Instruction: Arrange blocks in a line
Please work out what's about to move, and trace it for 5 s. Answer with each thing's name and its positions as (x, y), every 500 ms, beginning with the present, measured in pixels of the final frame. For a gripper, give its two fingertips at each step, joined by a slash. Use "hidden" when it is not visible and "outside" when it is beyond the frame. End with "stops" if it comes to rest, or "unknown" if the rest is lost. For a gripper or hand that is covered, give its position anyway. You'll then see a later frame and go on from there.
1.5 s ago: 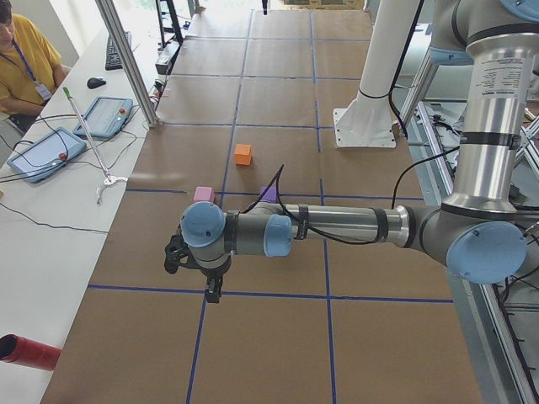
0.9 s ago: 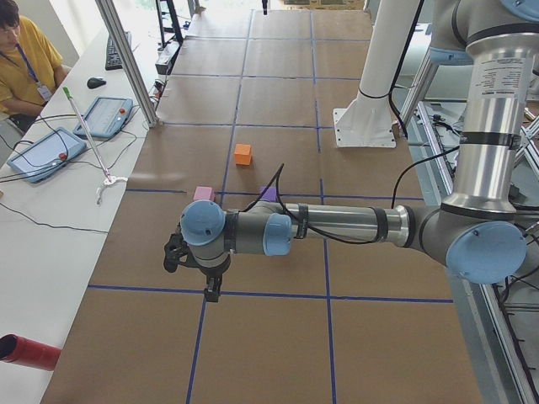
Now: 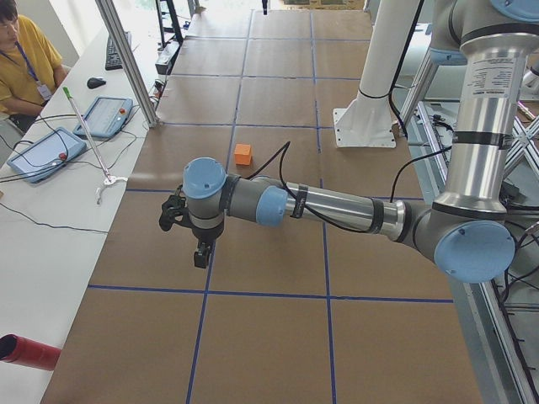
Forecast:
orange block: (243, 154) (243, 154) (243, 154) (243, 154) (243, 154) (243, 154) (243, 154) (243, 154) (243, 154) (243, 153) (239, 165)
robot's left gripper: (205, 265)/(214, 236) (205, 215)/(214, 192) (211, 168)/(220, 149) (223, 152)/(231, 135) (236, 151)/(243, 135) (243, 154)/(248, 139) (243, 155)/(246, 140) (243, 158)/(246, 143) (240, 161)/(243, 146) (241, 160)/(243, 150) (233, 152)/(234, 143)

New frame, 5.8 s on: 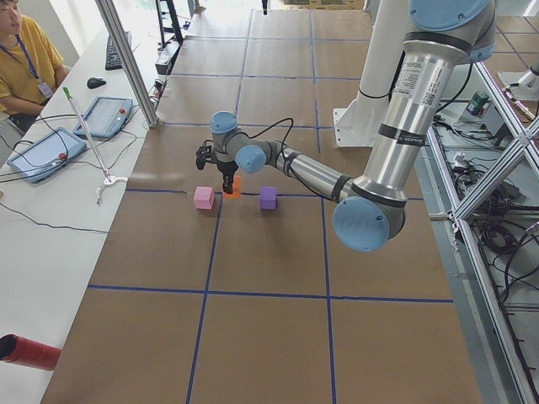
orange block: (232, 188) (232, 195) (234, 197) stops
robot's left gripper: (230, 193)/(231, 183) (230, 203)/(231, 192) (233, 202)/(234, 192) (235, 202)/(236, 192) (236, 204)/(237, 193) (234, 203)/(236, 184) (225, 185)/(228, 166) (213, 191)/(219, 171) (191, 241)/(204, 218) (189, 292)/(204, 263) (198, 300)/(211, 270)

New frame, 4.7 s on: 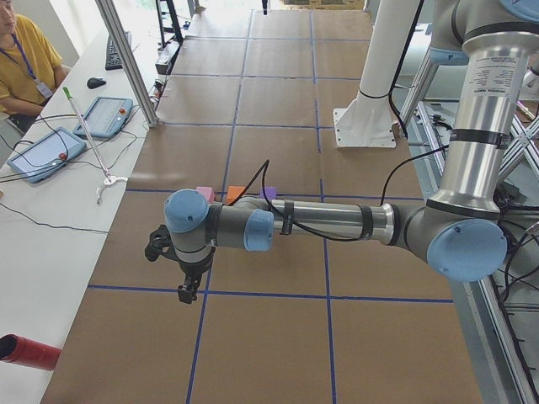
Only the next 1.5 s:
robot's left gripper: (193, 297)/(208, 268) (199, 301)/(212, 271) (199, 300)/(212, 270) (204, 303)/(214, 272)

